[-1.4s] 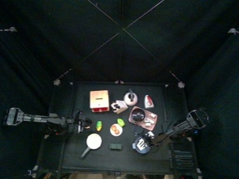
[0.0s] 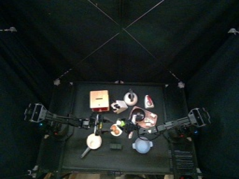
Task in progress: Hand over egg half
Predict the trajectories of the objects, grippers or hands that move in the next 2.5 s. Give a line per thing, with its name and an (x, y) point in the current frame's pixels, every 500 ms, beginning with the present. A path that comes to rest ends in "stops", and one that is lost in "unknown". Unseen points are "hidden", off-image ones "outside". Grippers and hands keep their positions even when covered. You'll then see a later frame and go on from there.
robot's left gripper: (109, 127) (111, 125) (114, 125) stops

